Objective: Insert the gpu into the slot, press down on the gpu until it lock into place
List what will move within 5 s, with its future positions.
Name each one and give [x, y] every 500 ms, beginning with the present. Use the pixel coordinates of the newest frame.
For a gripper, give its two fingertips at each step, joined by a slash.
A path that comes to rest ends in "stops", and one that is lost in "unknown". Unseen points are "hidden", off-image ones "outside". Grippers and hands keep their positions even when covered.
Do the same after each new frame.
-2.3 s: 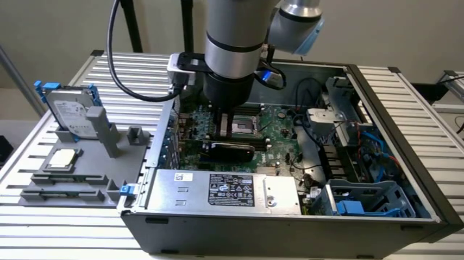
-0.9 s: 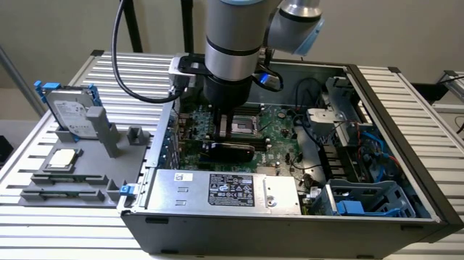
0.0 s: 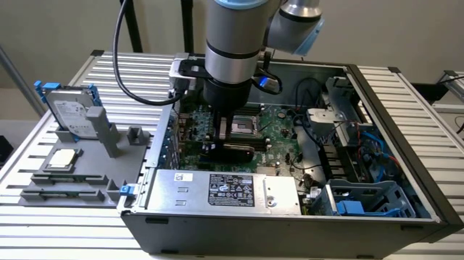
gripper: [219, 141]/[219, 141] [219, 140]/[219, 141] [219, 136]/[219, 136] [216, 137]/[216, 137] [212, 138]/[212, 138] [207, 138]/[207, 138] [200, 138]/[200, 138] [193, 138]/[193, 138] [189, 137]/[189, 137] stops

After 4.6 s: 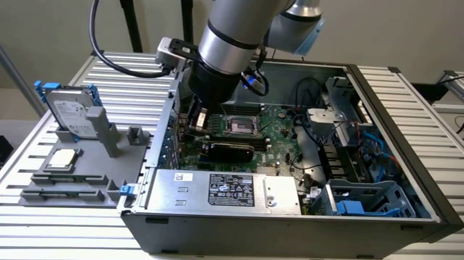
gripper: [189, 136]/[189, 137] [187, 136]/[187, 136] [186, 135]/[186, 135] [184, 135]/[184, 135] [183, 134]/[183, 134] [183, 133]/[183, 133] [183, 132]/[183, 132] [183, 131]/[183, 132] stops

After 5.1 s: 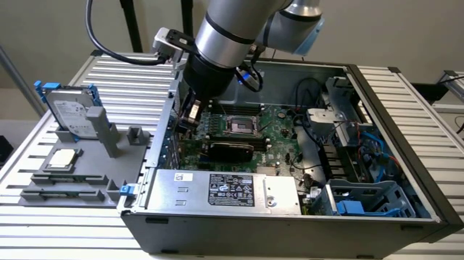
gripper: [181, 129]/[181, 129] [181, 129]/[181, 129] [181, 129]/[181, 129] [181, 129]/[181, 129] [181, 128]/[181, 128] [181, 128]/[181, 128] [181, 128]/[180, 129] [181, 129]/[181, 129] [181, 127]/[181, 127] [185, 125]/[185, 126] [193, 127]/[193, 127]

